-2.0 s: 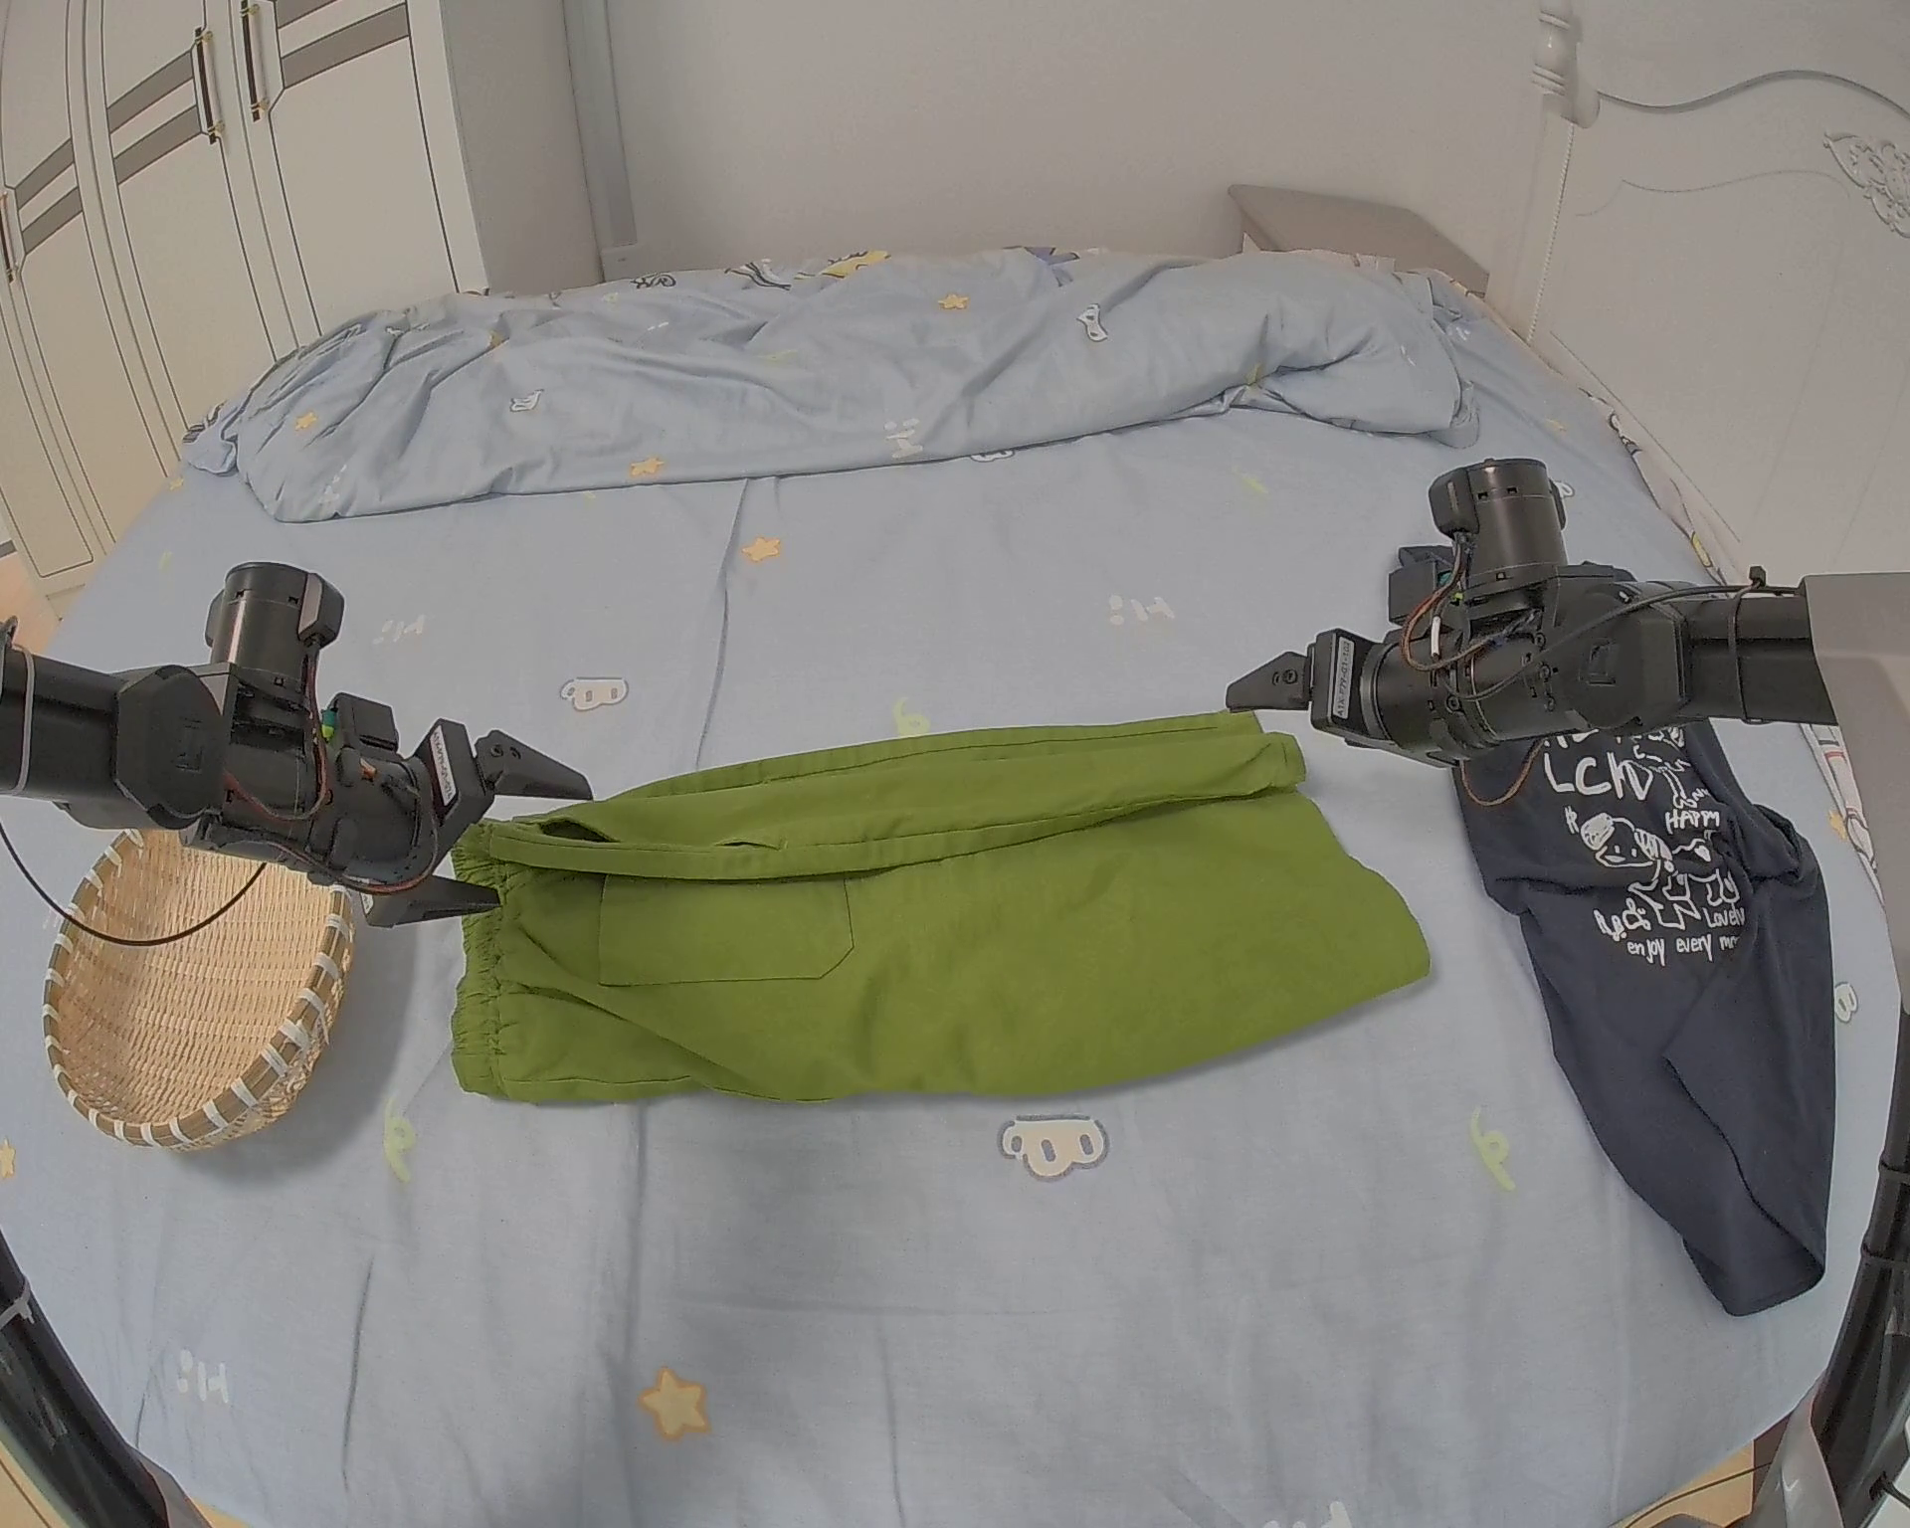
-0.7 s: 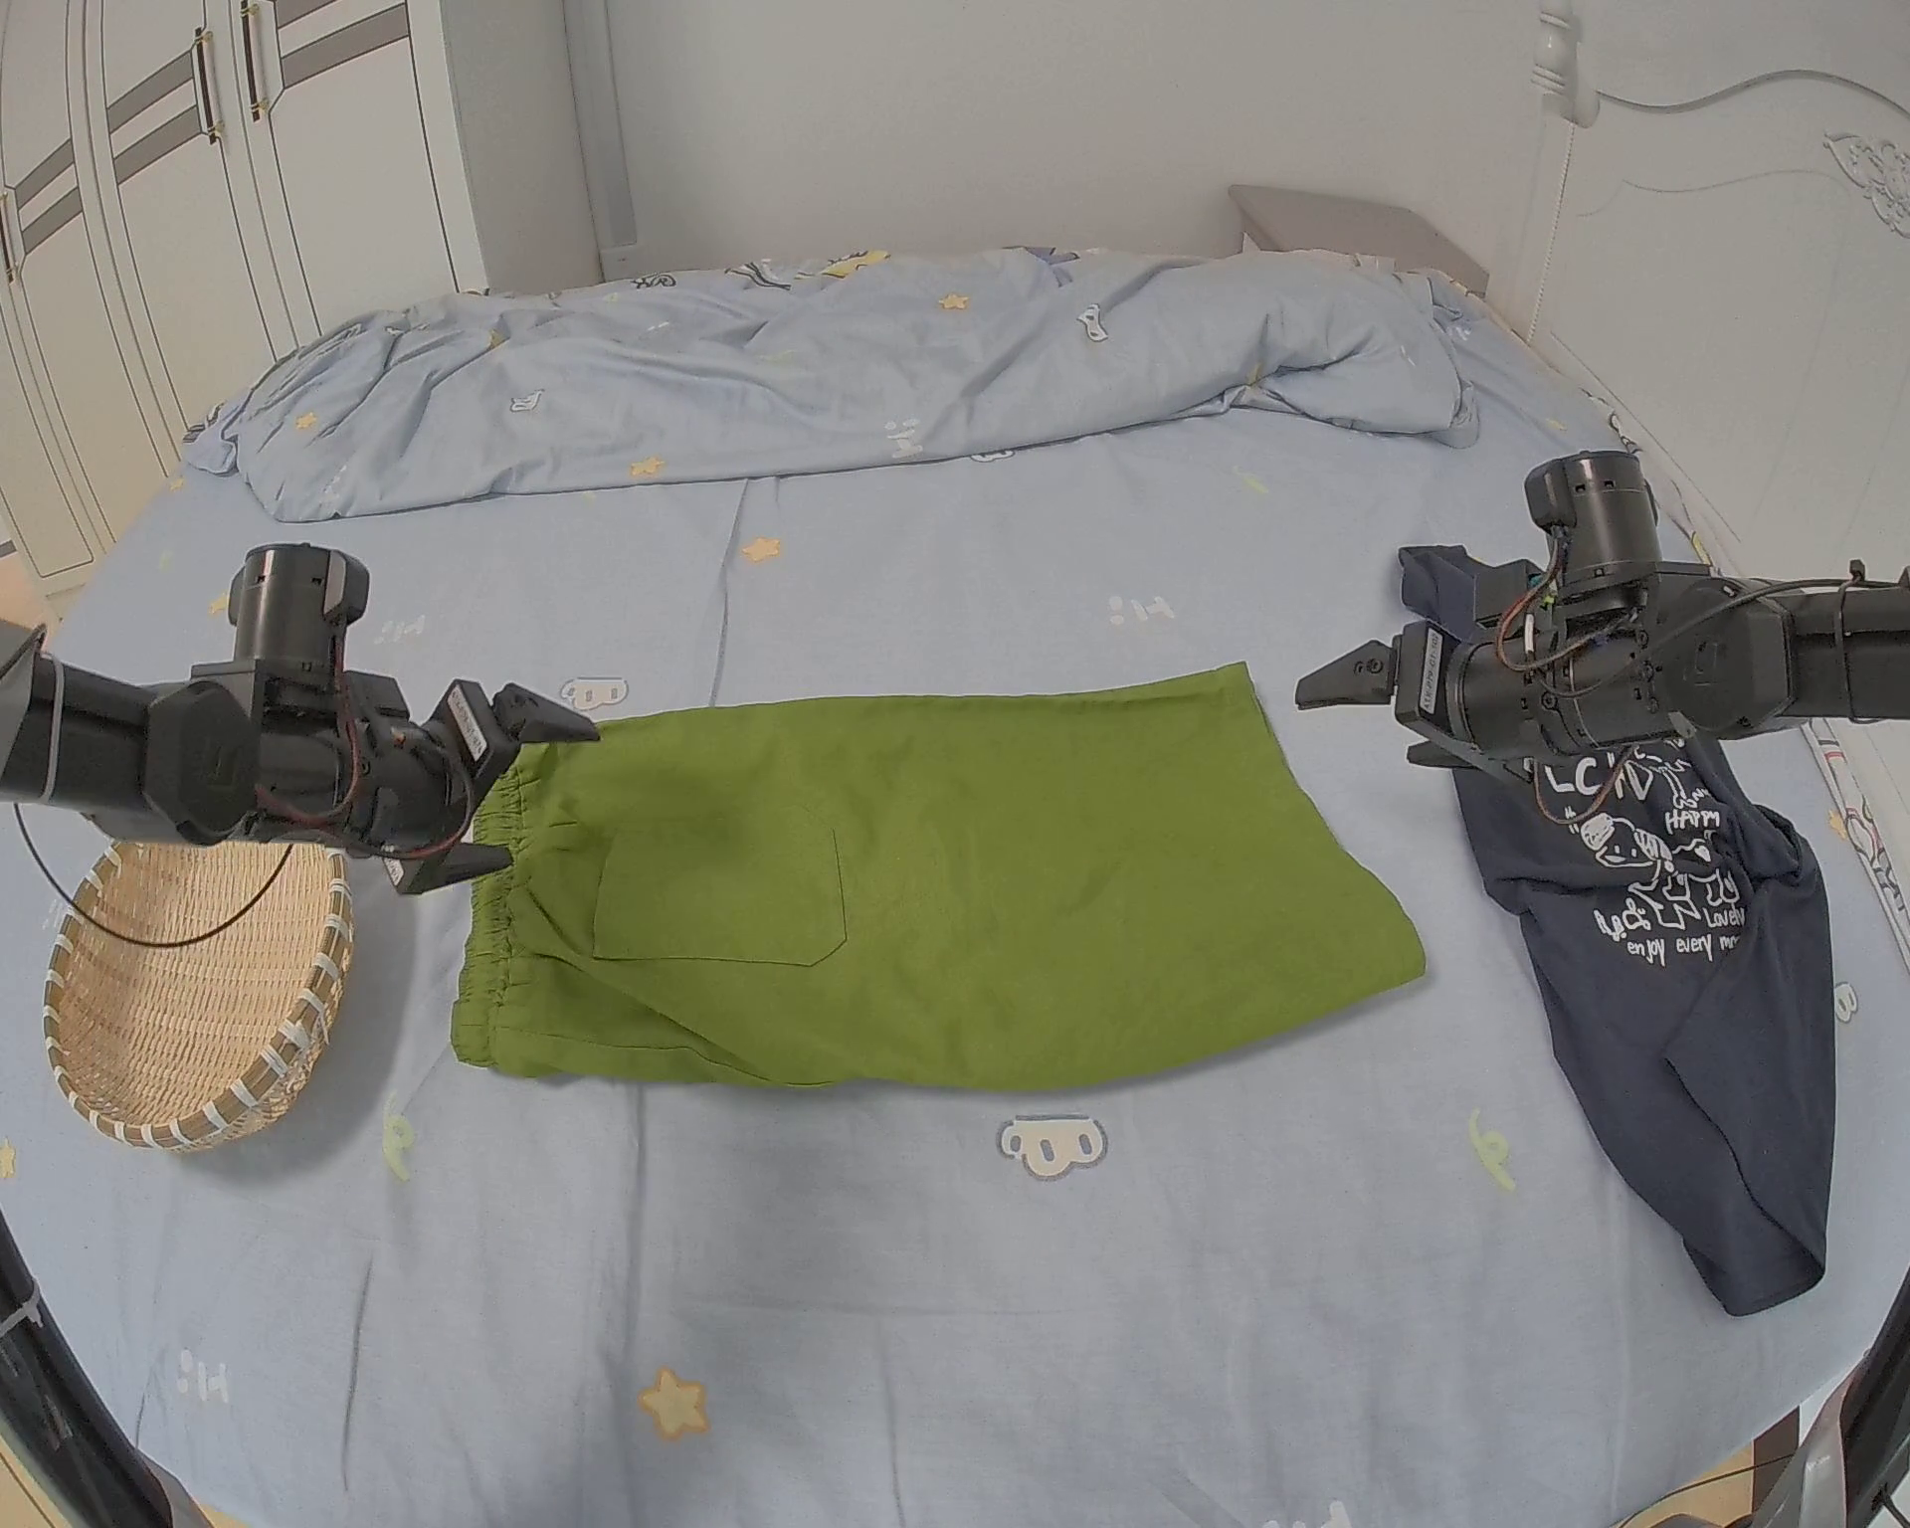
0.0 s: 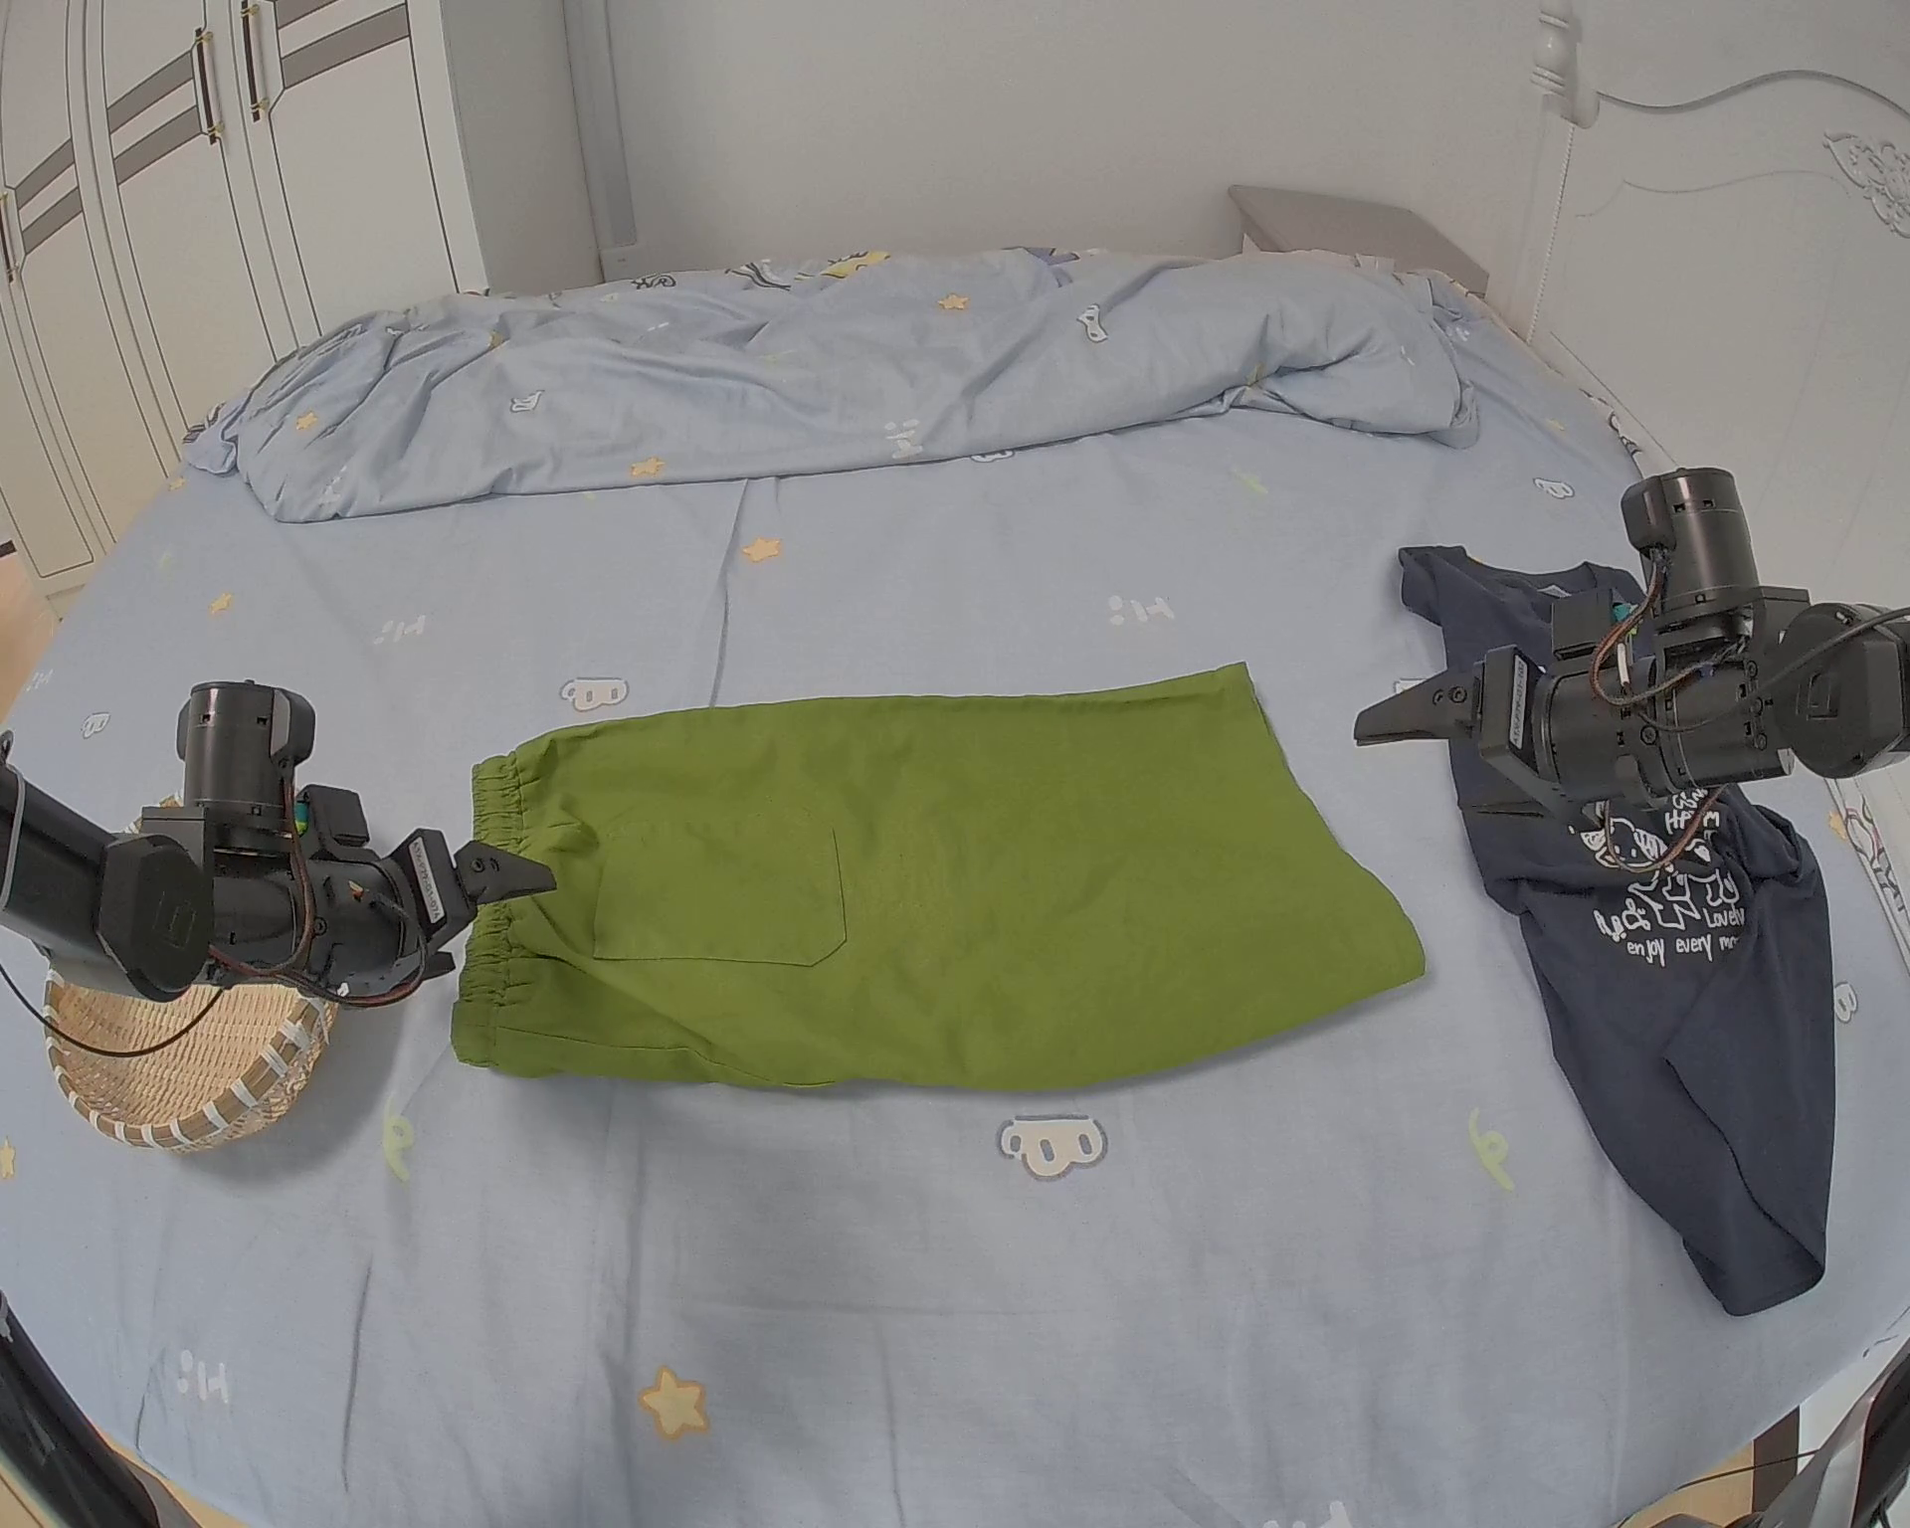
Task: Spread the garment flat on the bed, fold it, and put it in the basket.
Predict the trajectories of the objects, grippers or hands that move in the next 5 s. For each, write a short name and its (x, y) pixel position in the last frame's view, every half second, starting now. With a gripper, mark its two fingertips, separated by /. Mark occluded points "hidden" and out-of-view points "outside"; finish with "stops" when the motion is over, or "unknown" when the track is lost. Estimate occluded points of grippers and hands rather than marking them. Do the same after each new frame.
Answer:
green shorts: (916, 886) (916, 886) (916, 886) (916, 886) (910, 883) (910, 883) (910, 883) (929, 971) (946, 1092) (944, 1296) (891, 1299)
robot's left gripper: (451, 948)/(549, 876) (484, 924)/(579, 858) (509, 916)/(592, 840) (533, 882)/(546, 870) (525, 860)/(538, 847) (524, 858)/(538, 845) (524, 858)/(538, 845) (519, 889)/(534, 876) (475, 1033)/(491, 1023) (457, 1250)/(474, 1246) (443, 1252)/(461, 1251)
robot's right gripper: (1362, 732)/(1463, 798) (1356, 734)/(1457, 799) (1359, 732)/(1460, 798) (1363, 740)/(1463, 804) (1342, 836)/(1433, 887) (1286, 888)/(1373, 940) (1315, 932)/(1323, 936) (1344, 934)/(1352, 939) (1440, 1118)/(1449, 1121) (1482, 1328)/(1490, 1328) (1447, 1279)/(1534, 1285)

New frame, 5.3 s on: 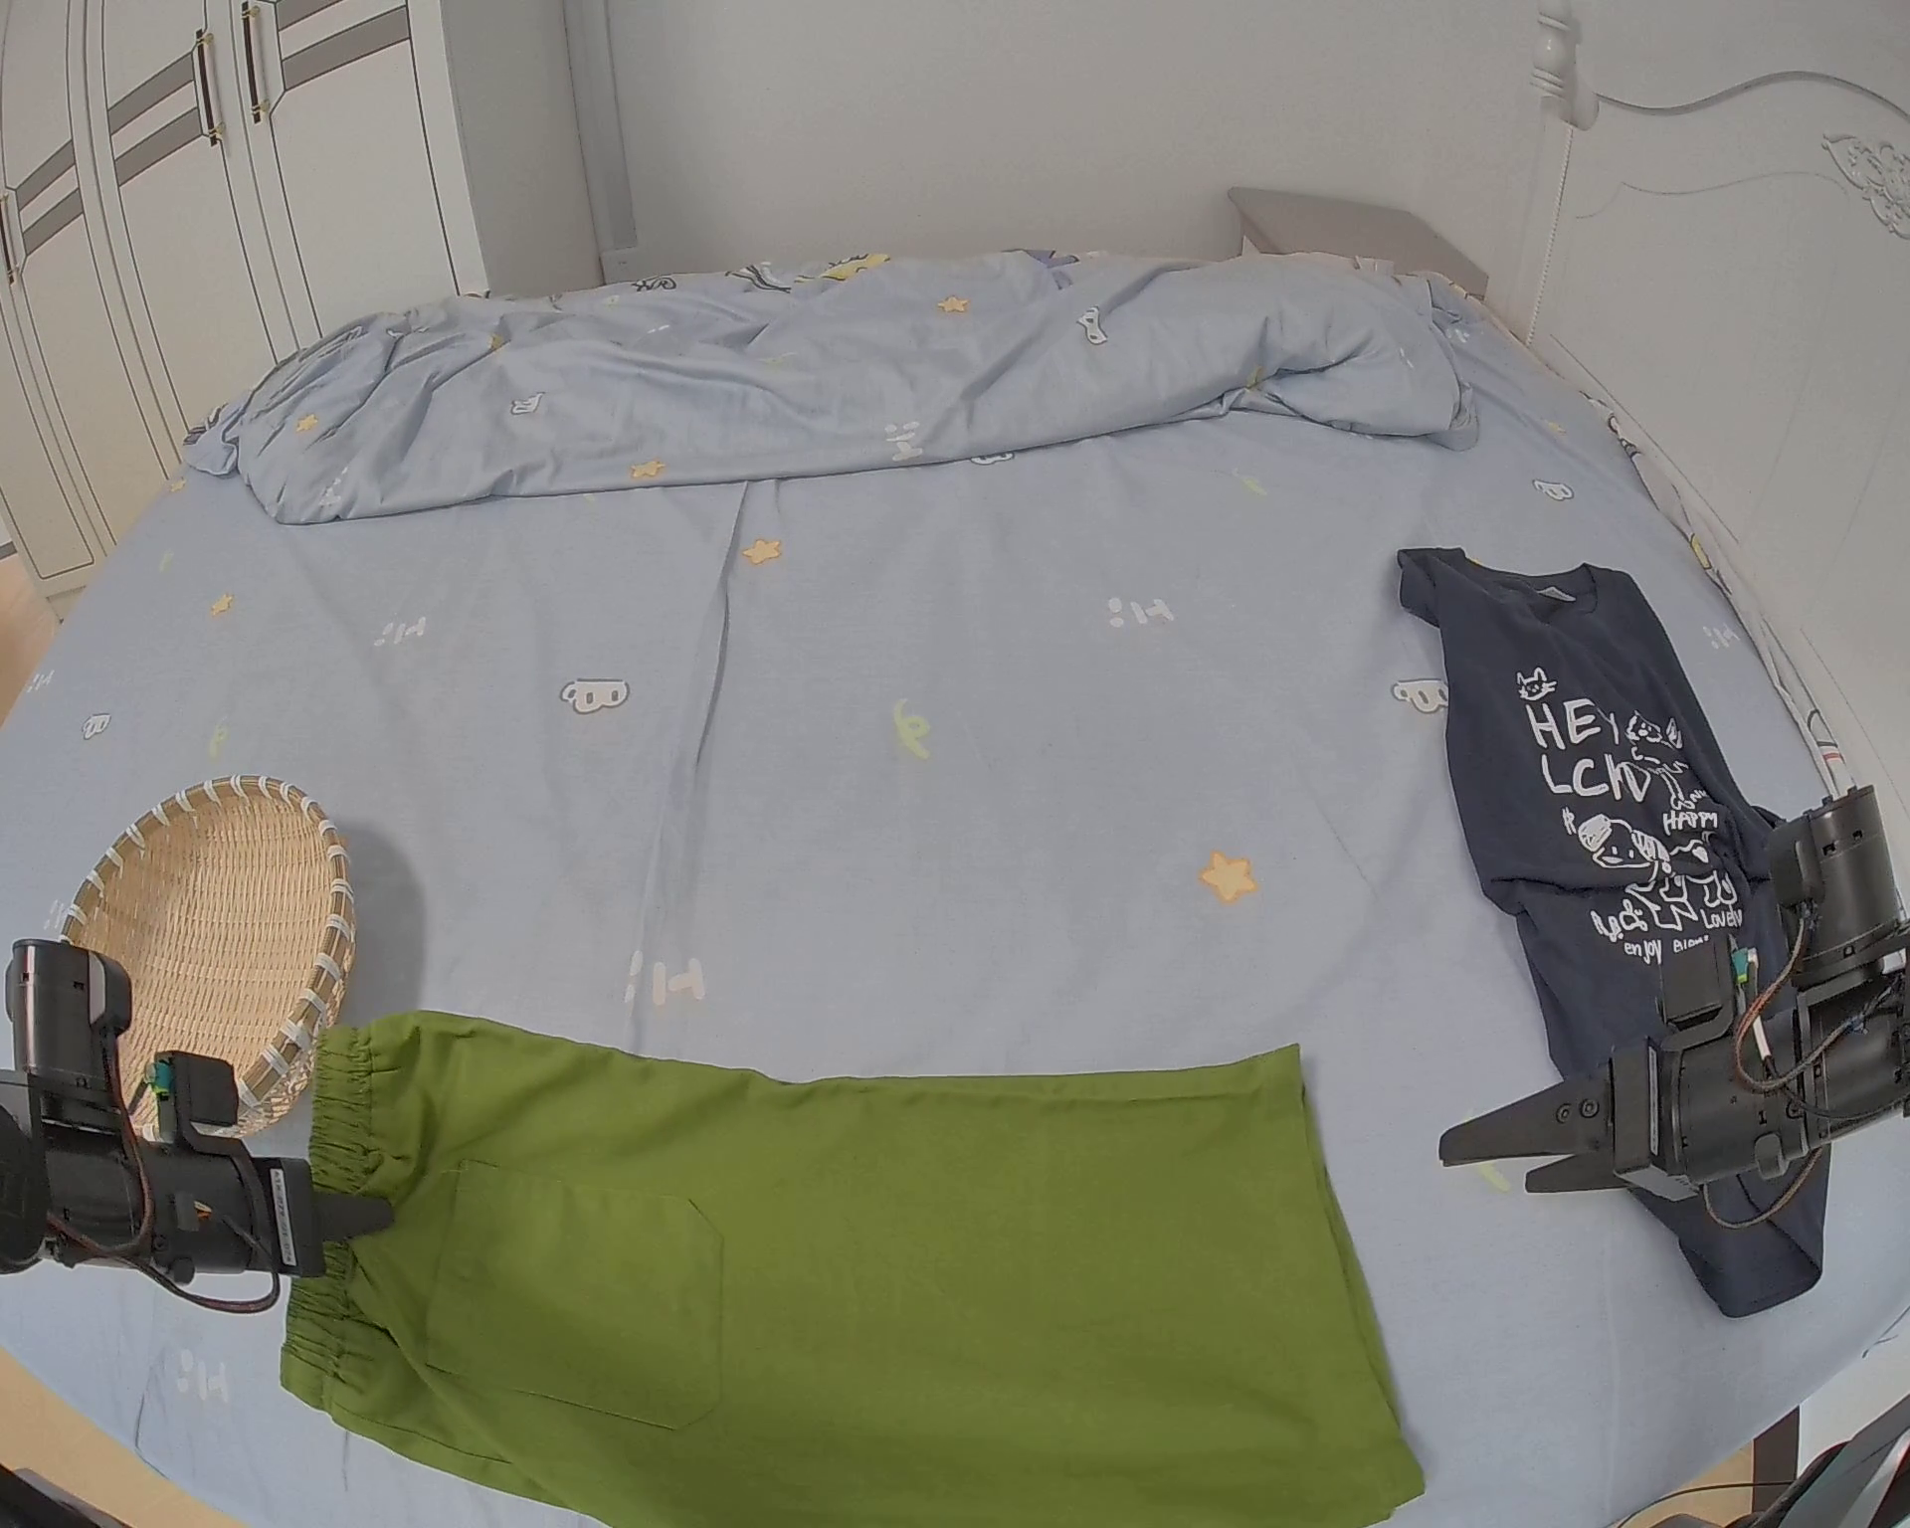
green shorts: (859, 1301) (811, 1286) (852, 1275) (938, 1273) (1025, 1270) (1073, 1286) (1095, 1316) (1095, 1316) (1108, 1316) (1127, 1316) (1135, 1315)
robot's left gripper: (370, 1205)/(388, 1206) (334, 1160)/(352, 1158) (484, 1128)/(511, 1126) (878, 1059)/(920, 1041) (1095, 1129)/(1140, 1113) (1131, 1171)/(1394, 1077) (928, 1193)/(1152, 1102) (743, 1205)/(885, 1165) (817, 1237)/(953, 1209) (869, 1256)/(1003, 1231) (941, 1342)/(1084, 1346)
robot's right gripper: (1448, 1150)/(1531, 1179) (1437, 1165)/(1523, 1194) (1429, 1177)/(1516, 1204) (1421, 1190)/(1510, 1215) (1416, 1196)/(1507, 1223) (1416, 1195)/(1507, 1222) (1416, 1163)/(1504, 1192) (1234, 1207)/(1336, 1189) (1107, 1404)/(1223, 1365) (1225, 1494)/(1319, 1464) (1242, 1429)/(1328, 1412)

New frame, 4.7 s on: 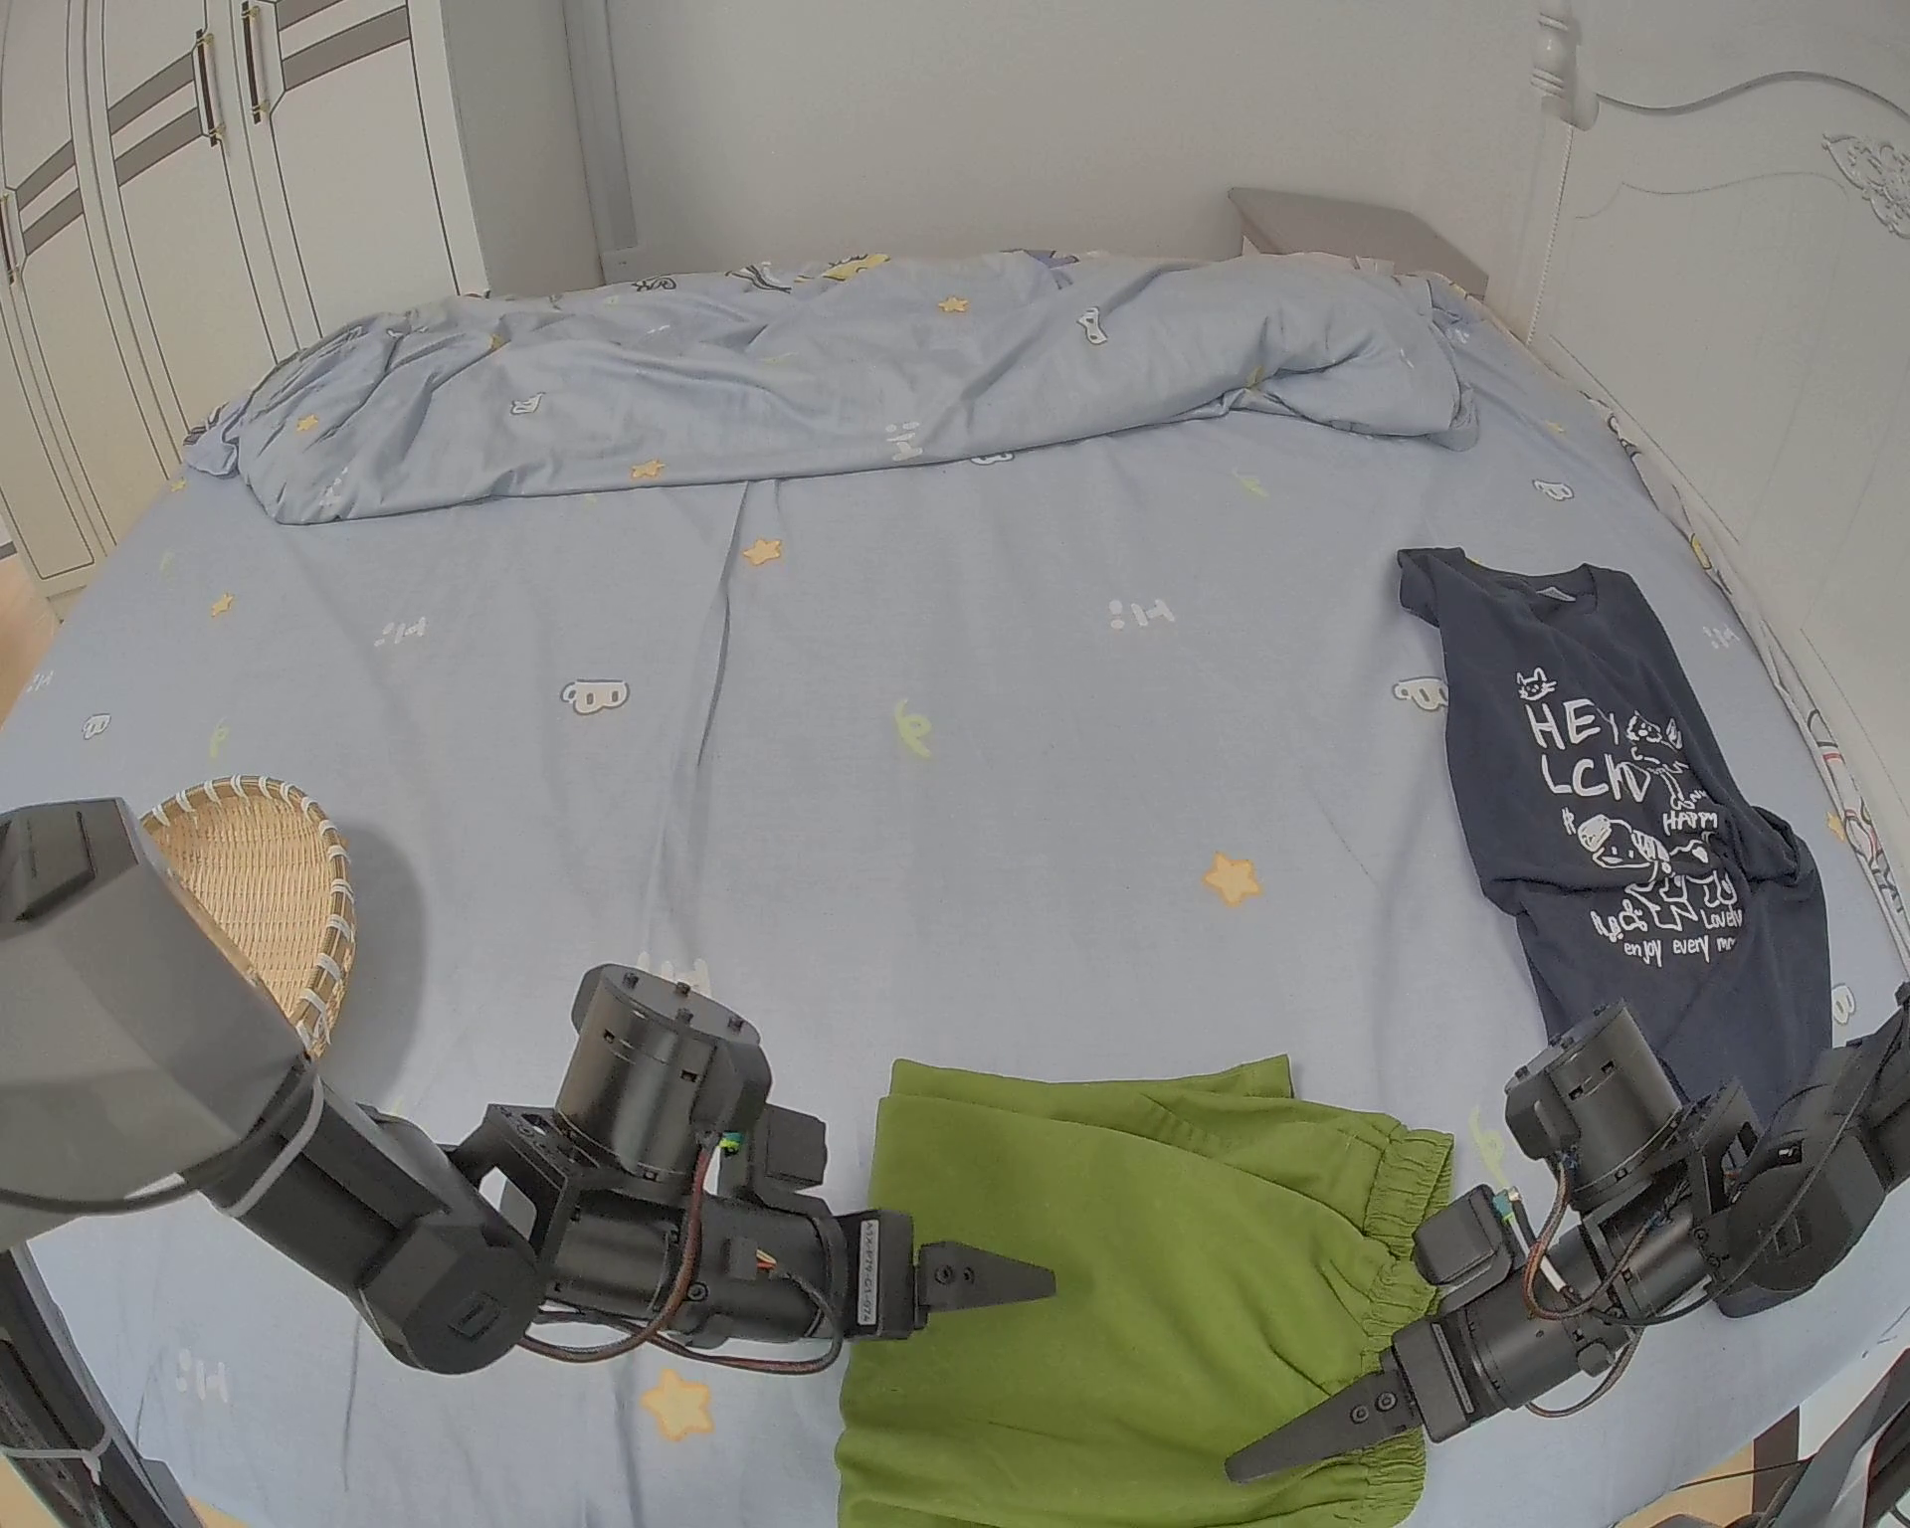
green shorts: (1134, 1316) (1136, 1314) (1087, 1288) (912, 1241) (752, 1190) (643, 1138) (625, 1105) (630, 1076) (537, 952) (484, 931) (463, 957)
robot's left gripper: (907, 1289)/(1046, 1275) (950, 1361)/(1093, 1370) (1001, 1319)/(1014, 1319) (807, 1263)/(820, 1261) (561, 1094)/(573, 1091) (554, 1077)/(566, 1075) (580, 1111)/(592, 1110) (598, 1167)/(613, 1174) (464, 957)/(476, 965) (355, 796)/(365, 796) (368, 966)/(378, 964)
robot's right gripper: (1236, 1468)/(1326, 1445) (1243, 1422)/(1329, 1407) (1240, 1397)/(1326, 1386) (1320, 1113)/(1390, 1156) (1419, 976)/(1471, 1040) (1427, 967)/(1477, 1032) (1427, 969)/(1477, 1034) (1428, 973)/(1477, 1036) (1427, 981)/(1477, 1042) (1429, 987)/(1479, 1047) (1443, 988)/(1489, 1046)

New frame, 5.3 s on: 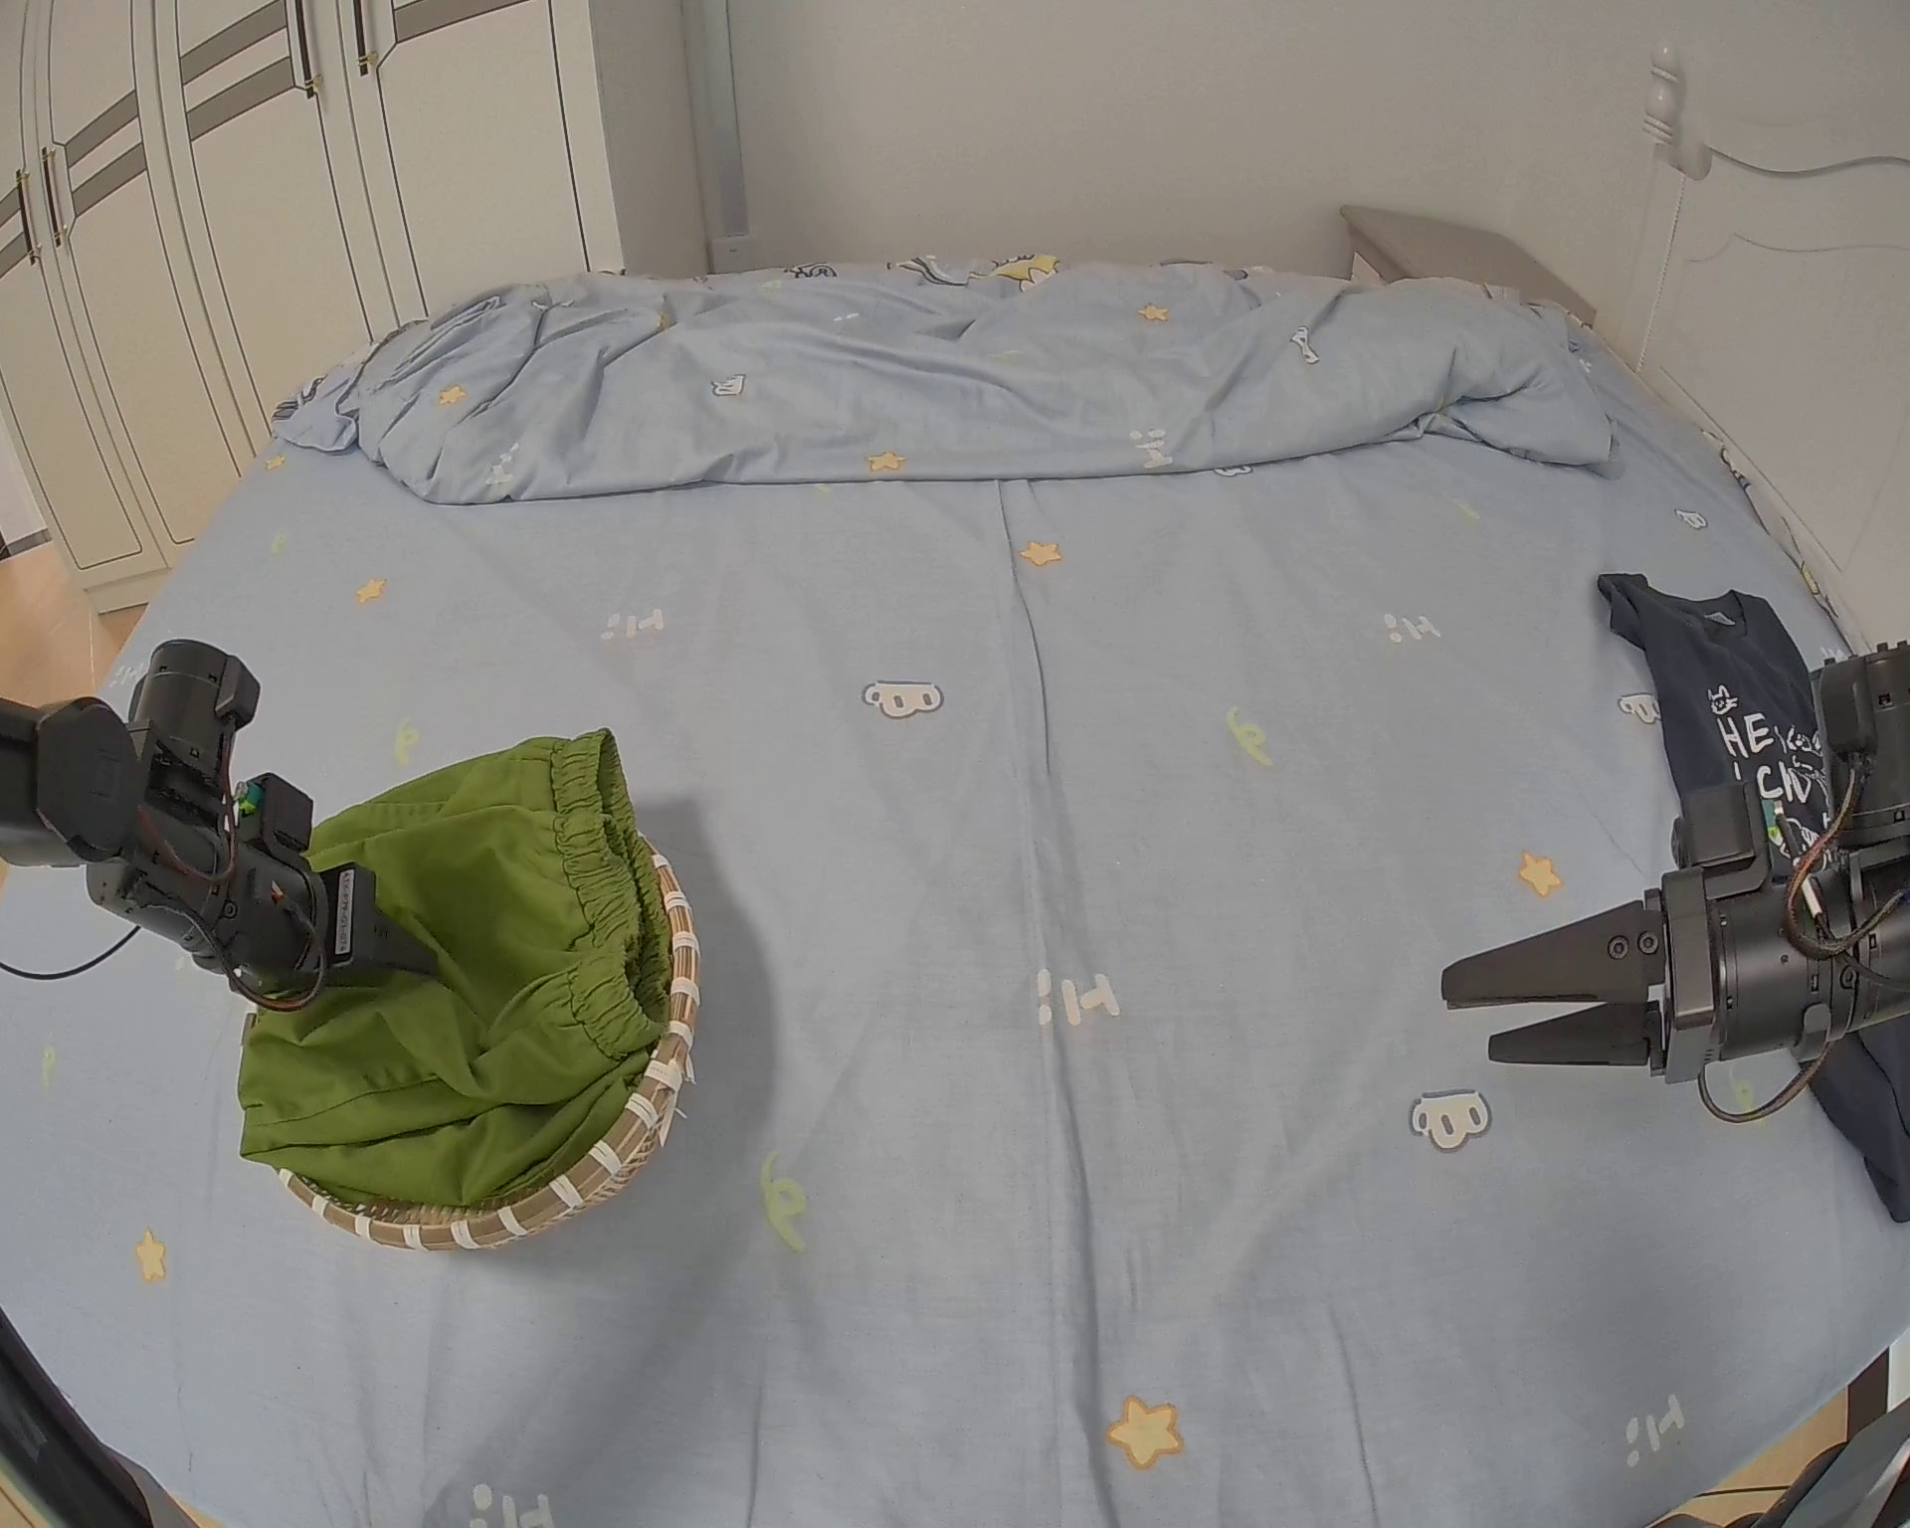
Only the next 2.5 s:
robot's left gripper: (374, 972)/(431, 961) (258, 898)/(378, 885) (124, 1127)/(240, 1187) (189, 1361)/(320, 1474) (98, 1287)/(231, 1374) (76, 1273)/(210, 1344)
robot's right gripper: (1449, 990)/(1494, 1047) (1471, 1009)/(1529, 1039) (1715, 1149)/(1759, 1112) (1740, 1407)/(1805, 1316) (1819, 1229)/(1902, 1174) (1768, 1281)/(1874, 1217)

